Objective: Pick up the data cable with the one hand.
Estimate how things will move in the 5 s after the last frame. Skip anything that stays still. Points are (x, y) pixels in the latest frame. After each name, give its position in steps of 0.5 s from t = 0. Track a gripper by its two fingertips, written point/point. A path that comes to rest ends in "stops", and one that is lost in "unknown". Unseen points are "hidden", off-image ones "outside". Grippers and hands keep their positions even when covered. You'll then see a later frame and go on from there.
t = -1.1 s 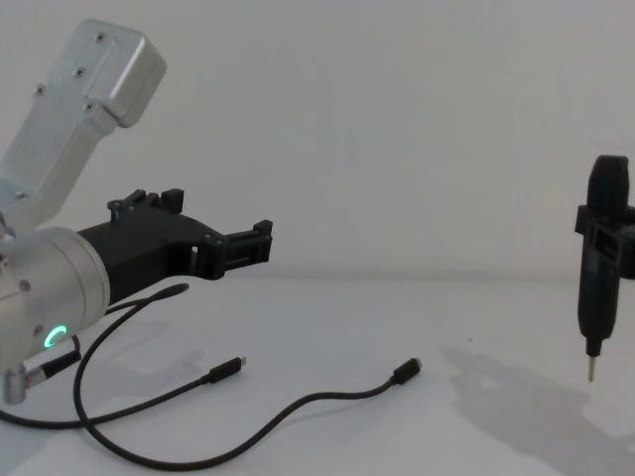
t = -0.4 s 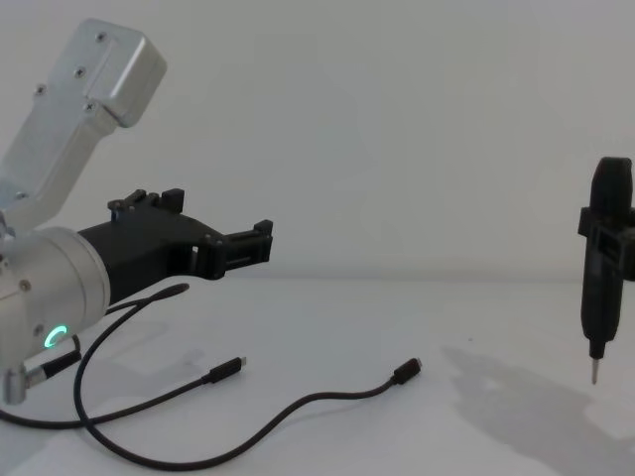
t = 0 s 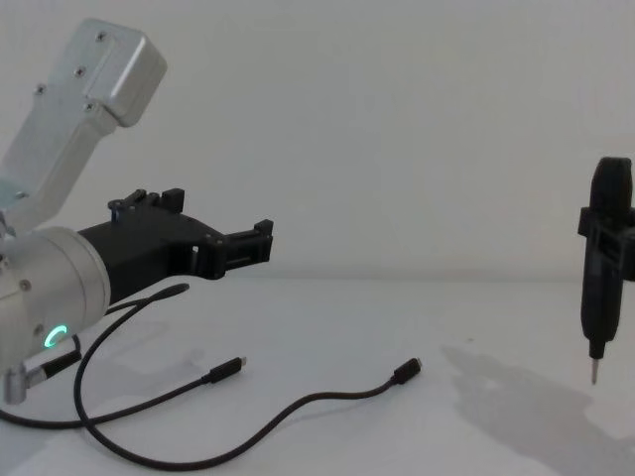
left gripper: (177, 199)/(267, 232) (177, 199)/(267, 232) (179, 197)/(268, 230) (207, 210)/(293, 243) (238, 271)/(319, 307) (242, 333)/(319, 377) (250, 351)/(325, 399) (259, 359)/(333, 410) (268, 367)/(341, 420) (275, 375)/(349, 426) (282, 381)/(353, 428)

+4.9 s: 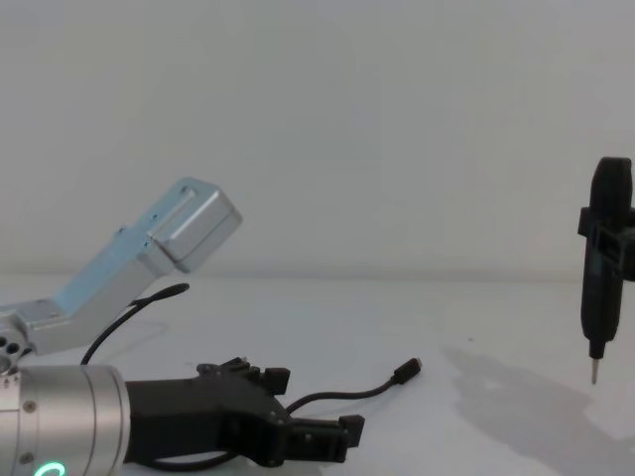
black test pen: (604, 260) (604, 260) (604, 260) (602, 259) (584, 256) (539, 249) (494, 243) (454, 238) (437, 240) (420, 242) (410, 247)
left gripper: (281, 381)/(355, 430) (286, 381)/(343, 419) (297, 388)/(323, 407) (302, 393)/(311, 400) stops
right gripper: (585, 222)/(623, 218) (585, 222)/(623, 218) (585, 222)/(623, 218) (583, 222)/(621, 218) (566, 218)/(603, 215) (521, 213)/(557, 210) (477, 208)/(510, 205) (438, 204)/(470, 201) (421, 207)/(452, 203) (404, 210)/(434, 206) (394, 215)/(424, 211)

